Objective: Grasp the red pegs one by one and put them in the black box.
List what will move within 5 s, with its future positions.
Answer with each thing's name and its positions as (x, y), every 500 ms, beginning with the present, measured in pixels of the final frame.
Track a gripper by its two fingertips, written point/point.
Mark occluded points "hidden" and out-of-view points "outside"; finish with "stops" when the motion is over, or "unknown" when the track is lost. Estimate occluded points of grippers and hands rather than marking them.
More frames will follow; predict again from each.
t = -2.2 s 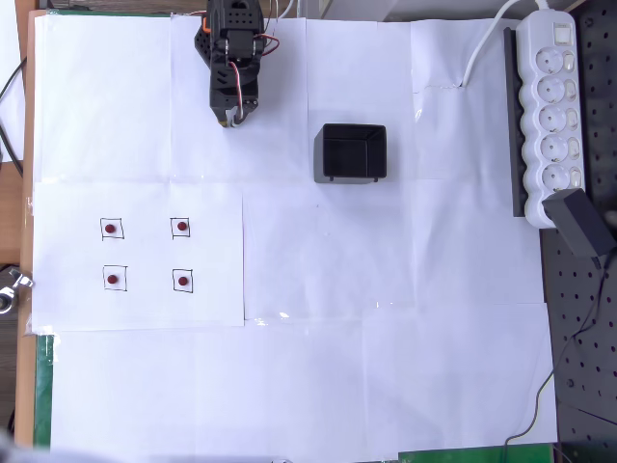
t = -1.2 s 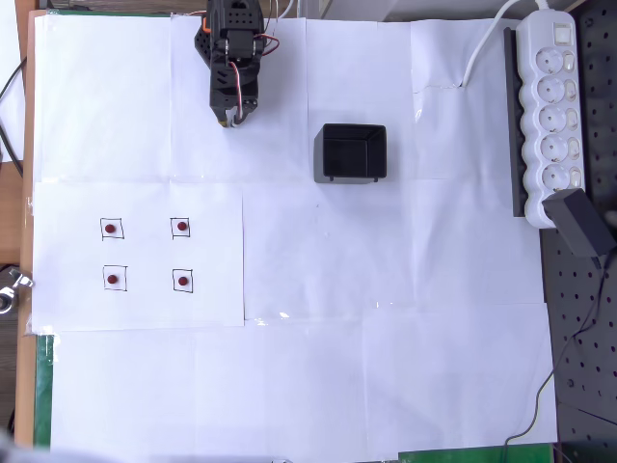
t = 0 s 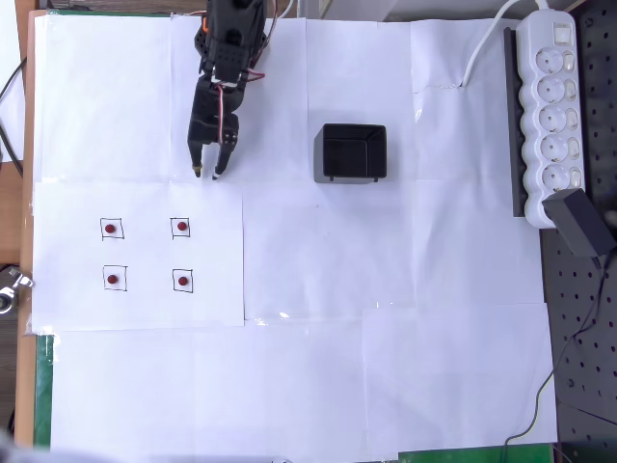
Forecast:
red peg: (182, 226) (182, 226) (182, 226) (182, 226) (182, 226) (180, 225) (178, 223) (253, 184) (338, 148) (341, 170) hidden
black robot gripper: (198, 176)/(214, 179) (195, 191)/(217, 197) (185, 208)/(209, 215) (180, 217)/(203, 225) (175, 224)/(199, 232) (174, 223)/(193, 230) (172, 223)/(187, 227) (247, 184)/(259, 186) (331, 145)/(345, 148) (336, 159)/(353, 165) (328, 174)/(353, 175)

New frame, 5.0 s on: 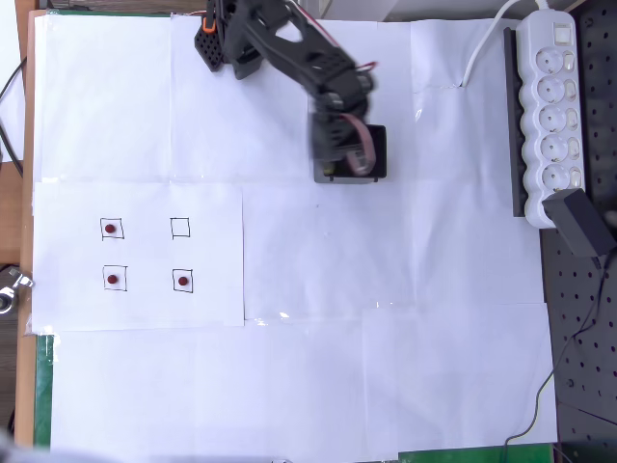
red peg: (183, 281) (183, 281) (183, 281) (183, 281) (185, 278) (197, 265) (208, 252) (345, 145) hidden hidden (327, 161)
black robot gripper: (328, 174)/(353, 175) (241, 216)/(267, 220) (186, 248)/(213, 254) (179, 264)/(204, 271) (175, 275)/(199, 282) (188, 263)/(207, 268) (201, 250)/(214, 254) (292, 178)/(306, 180) (337, 149)/(354, 153) (292, 163)/(312, 167) (216, 180)/(236, 184)

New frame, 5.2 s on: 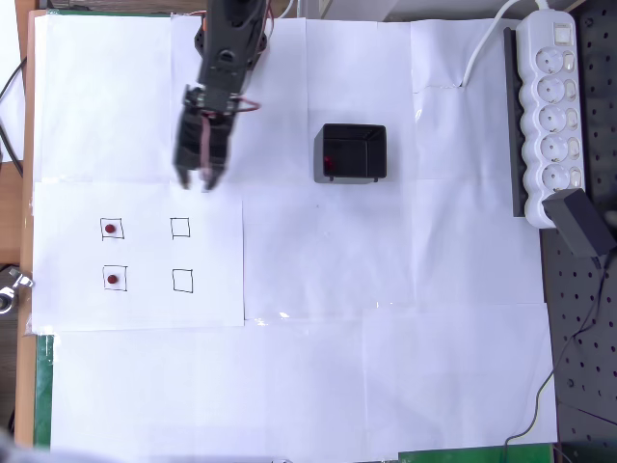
red peg: (329, 167) (329, 167) (329, 167) (329, 167) (329, 167) (329, 167) (329, 167) (329, 167) (331, 166) (340, 164) (343, 162)
red peg: (327, 161) (327, 161) (327, 161) (327, 161) (327, 161) (327, 161) (327, 161) (327, 161) (327, 161) hidden (346, 153)
red peg: (110, 229) (110, 229) (110, 229) (110, 229) (110, 229) (110, 228) hidden (294, 178) (355, 160) (352, 162) (350, 162)
black robot gripper: (185, 187)/(206, 191) (158, 199)/(177, 205) (130, 211)/(147, 220) (107, 223)/(123, 233) (105, 227)/(119, 238) (105, 226)/(118, 234) (168, 203)/(179, 207) (287, 176)/(300, 178) (346, 158)/(361, 159) (338, 156)/(358, 158) (286, 182)/(312, 181)

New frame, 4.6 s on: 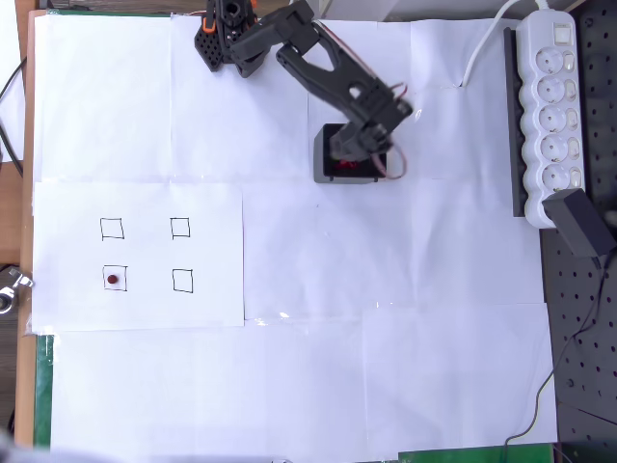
red peg: (112, 279) (112, 279) (112, 279) (112, 279) (112, 279) (112, 279) (112, 279) (112, 280) (112, 279) hidden (345, 161)
black robot gripper: (336, 155)/(357, 158) (268, 192)/(295, 189) (158, 216)/(181, 220) (131, 241)/(152, 250) (116, 260)/(135, 271) (109, 272)/(128, 283) (106, 278)/(125, 289) (107, 278)/(119, 284) (139, 260)/(151, 264) (257, 198)/(270, 200) (338, 160)/(353, 162)

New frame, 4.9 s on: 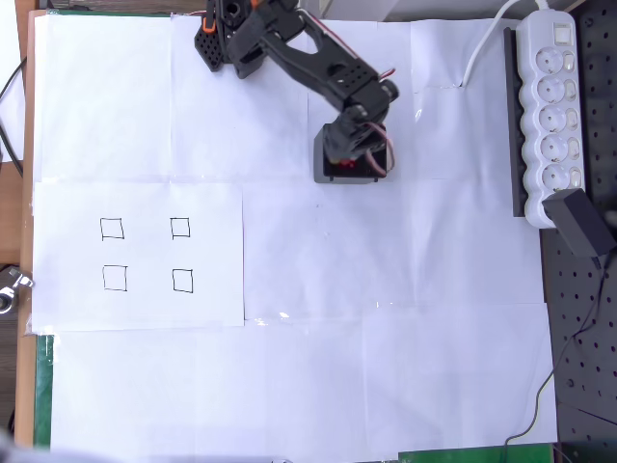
black robot gripper: (335, 160)/(350, 162) (344, 161)/(360, 161) (352, 161)/(371, 160) (315, 151)/(331, 150) (248, 134)/(258, 133) (230, 128)/(238, 127) stops

